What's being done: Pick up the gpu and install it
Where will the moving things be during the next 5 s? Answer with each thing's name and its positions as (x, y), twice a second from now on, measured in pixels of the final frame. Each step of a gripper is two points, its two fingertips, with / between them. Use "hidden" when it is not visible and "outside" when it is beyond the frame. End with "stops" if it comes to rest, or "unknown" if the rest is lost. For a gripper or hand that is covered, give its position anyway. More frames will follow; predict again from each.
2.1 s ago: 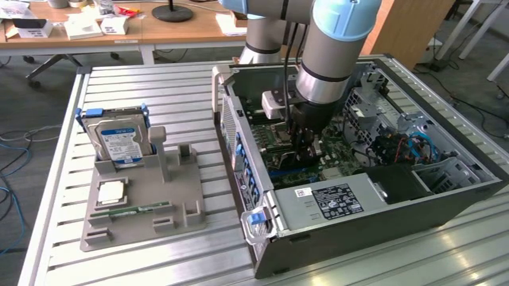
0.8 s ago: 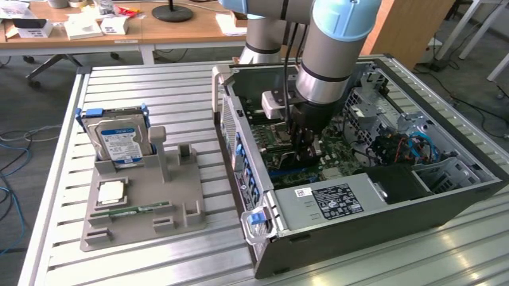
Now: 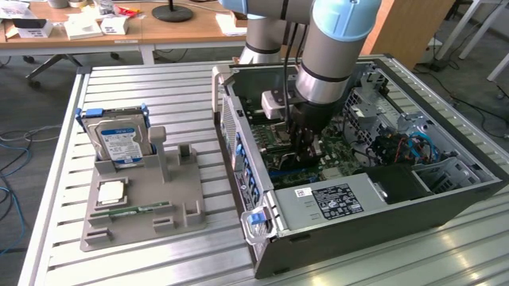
gripper: (294, 153)/(298, 162) (294, 153)/(298, 162) (294, 153)/(298, 162) (294, 151)/(298, 160) (296, 147)/(300, 156) (297, 142)/(302, 151) (300, 135)/(304, 144) (302, 128)/(306, 138) (303, 124)/(308, 133) (304, 120)/(309, 129) (306, 116)/(310, 125)

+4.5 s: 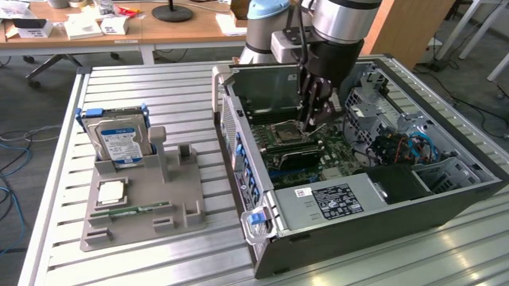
gripper: (304, 120)/(309, 129) (306, 116)/(310, 125) (306, 115)/(311, 124) (306, 115)/(311, 124) (306, 115)/(311, 124) (307, 118)/(309, 121) (308, 119)/(308, 120) (308, 120)/(308, 120) (307, 123)/(307, 123) (306, 126)/(306, 127) (305, 130)/(305, 130)

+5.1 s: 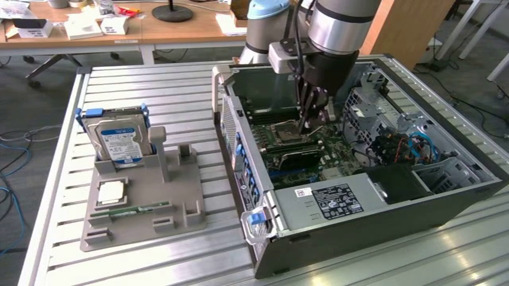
gripper: (304, 131)/(304, 131) (304, 132)/(304, 132) (303, 133)/(303, 133) (301, 136)/(301, 136) (300, 139)/(300, 139) (298, 140)/(298, 140) (297, 141)/(297, 141) (296, 141)/(296, 142) stops

